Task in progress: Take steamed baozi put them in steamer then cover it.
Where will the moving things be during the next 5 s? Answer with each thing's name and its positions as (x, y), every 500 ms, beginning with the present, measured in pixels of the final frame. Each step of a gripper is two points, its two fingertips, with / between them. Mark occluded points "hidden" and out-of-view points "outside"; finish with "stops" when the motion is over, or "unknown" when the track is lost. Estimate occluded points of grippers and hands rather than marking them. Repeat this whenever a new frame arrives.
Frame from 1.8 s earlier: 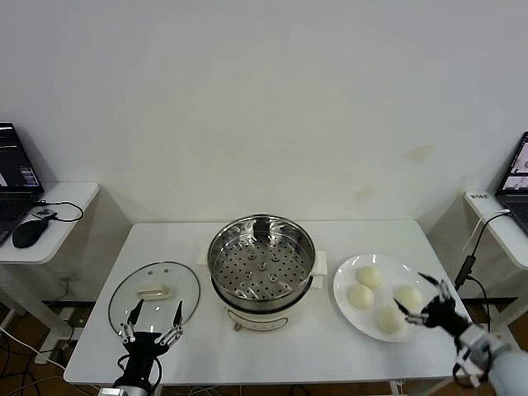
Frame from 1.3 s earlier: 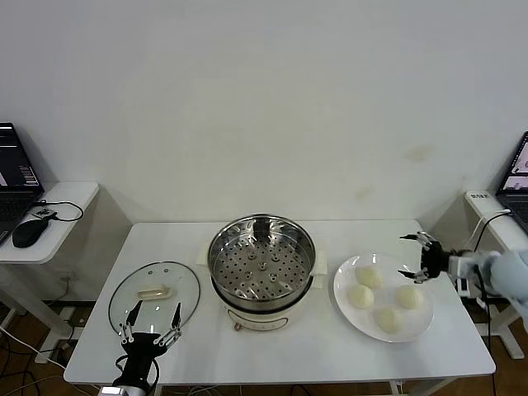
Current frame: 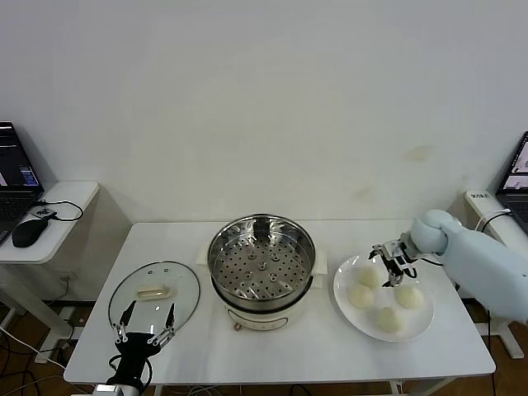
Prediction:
white baozi: (369, 277) (369, 277) (369, 277) (371, 272) (367, 250) (349, 218) (308, 226) (266, 234) (262, 235) (258, 236) (255, 236)
robot's left gripper: (136, 299)/(174, 303) (136, 299)/(174, 302) (135, 298)/(173, 301) (134, 297)/(173, 300) (135, 294)/(174, 297) (135, 293)/(174, 297) (129, 293)/(168, 296) stops
robot's right gripper: (373, 259)/(384, 285) (373, 262)/(383, 288) (372, 266)/(380, 287) (374, 266)/(379, 279) (378, 239)/(383, 254) (345, 196)/(351, 212) (283, 207)/(294, 221) (264, 225)/(278, 235) (255, 226)/(270, 233) (250, 222)/(276, 234) (281, 200)/(305, 220)

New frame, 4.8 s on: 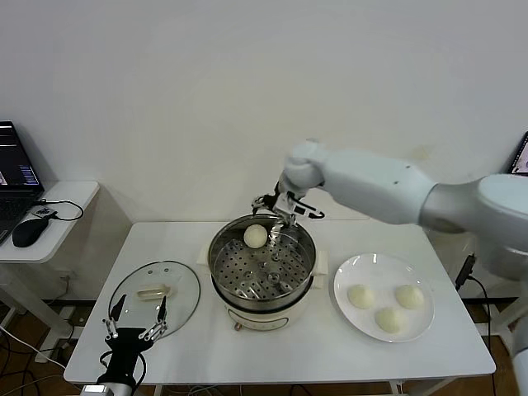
white baozi: (361, 296) (361, 296) (361, 296) (361, 296) (361, 296) (361, 296) (361, 284) (361, 264) (338, 230) (279, 228) (245, 249)
robot's right gripper: (262, 210)/(288, 226) (317, 203)/(336, 228) (359, 234)/(372, 263) (364, 260)/(374, 288) (365, 277)/(374, 305) (362, 283)/(371, 310) (360, 285)/(367, 306) (367, 265)/(373, 285) (340, 213)/(345, 235) (277, 218)/(280, 241) (246, 241)/(248, 263)

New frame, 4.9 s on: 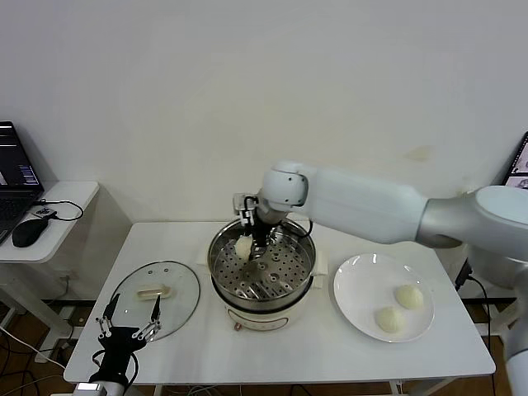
white baozi: (247, 247) (236, 255) (230, 259) stops
white baozi: (389, 320) (389, 320) (389, 320) (389, 320) (389, 320) (389, 320) (389, 320) (389, 320) (389, 302) (367, 275) (320, 271)
robot's left gripper: (120, 292)/(160, 295) (119, 292)/(159, 295) (120, 293)/(160, 295) (128, 291)/(167, 295) (132, 295)/(171, 299) (129, 300)/(169, 304) (128, 300)/(167, 304) (128, 300)/(167, 304) (127, 299)/(166, 302) (129, 295)/(169, 299) (128, 294)/(168, 297)
robot's right gripper: (250, 238)/(252, 260) (234, 246)/(235, 267) (244, 235)/(246, 265) (303, 221)/(312, 251) (369, 252)/(382, 283) (390, 290)/(403, 322) (393, 303)/(406, 334) (392, 308)/(401, 334) (393, 297)/(400, 319) (377, 243)/(383, 265) (314, 218)/(323, 240)

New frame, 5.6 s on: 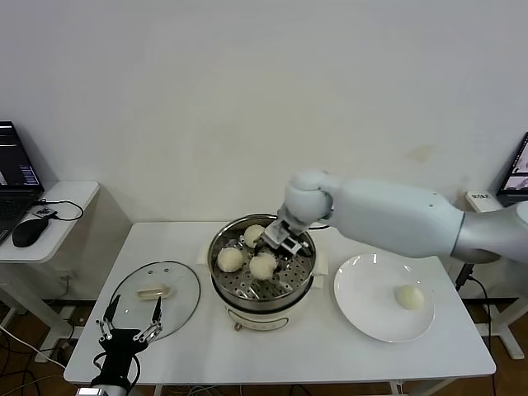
white baozi: (263, 266) (259, 274) stops
white baozi: (408, 297) (408, 297) (408, 297) (408, 297) (408, 297) (408, 297) (408, 296) (408, 295) (396, 263) (342, 231) (292, 235)
robot's left gripper: (121, 293)/(161, 295) (120, 294)/(160, 296) (118, 292)/(159, 294) (125, 289)/(165, 293) (129, 289)/(168, 293) (129, 292)/(168, 297) (129, 293)/(168, 297) (128, 293)/(167, 297) (129, 291)/(168, 295) stops
robot's right gripper: (260, 254)/(277, 272) (252, 270)/(273, 285) (259, 244)/(285, 266) (325, 220)/(339, 250) (391, 249)/(399, 280) (415, 277)/(422, 306) (413, 280)/(418, 309) (411, 285)/(415, 306) (405, 257)/(409, 279) (348, 216)/(351, 239) (296, 222)/(298, 246)

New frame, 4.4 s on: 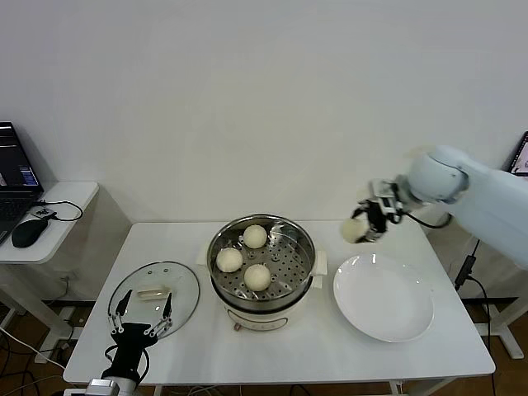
white baozi: (354, 230) (295, 232) (284, 249) (282, 253) stops
robot's left gripper: (133, 289)/(172, 293) (130, 287)/(169, 291) (128, 287)/(167, 290) (126, 286)/(166, 290) (123, 285)/(163, 288) (124, 285)/(164, 288) (126, 288)/(165, 290) (118, 280)/(149, 296) (136, 288)/(145, 309) (143, 276)/(148, 297) (150, 267)/(154, 287)
robot's right gripper: (362, 220)/(365, 243) (302, 218)/(305, 242) (287, 236)/(290, 259) (286, 241)/(289, 263) (289, 224)/(291, 254) (305, 201)/(294, 232) (353, 200)/(325, 221) (435, 261)/(400, 265) (445, 286)/(409, 286) (448, 299)/(412, 298) (450, 305)/(414, 303)

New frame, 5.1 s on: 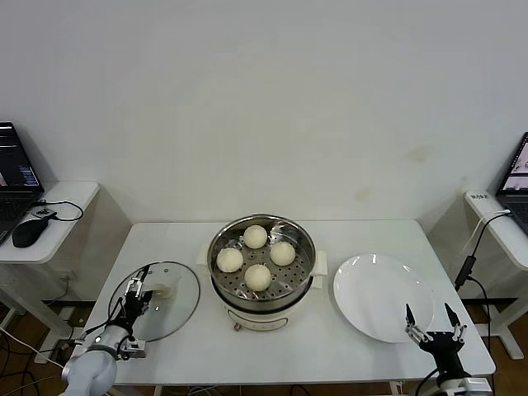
glass lid with cream handle: (154, 301) (154, 301) (149, 299) (128, 285) (134, 256) (194, 243) (239, 245) (256, 253) (263, 256) stops
robot's left gripper: (150, 265)/(154, 285) (150, 266)/(154, 282) (150, 272)/(152, 276) (131, 259)/(132, 261) (121, 226)/(122, 228) (180, 212)/(181, 214) (231, 209)/(232, 212) (258, 219)/(258, 222) (265, 223)/(265, 226) stops
robot's right gripper: (450, 306)/(413, 304) (447, 309)/(411, 307) (443, 308)/(407, 307) (437, 305)/(402, 305) (429, 307)/(393, 309) (417, 308)/(382, 310) (409, 310)/(375, 314) (405, 312)/(371, 318) (403, 314)/(370, 320) stops

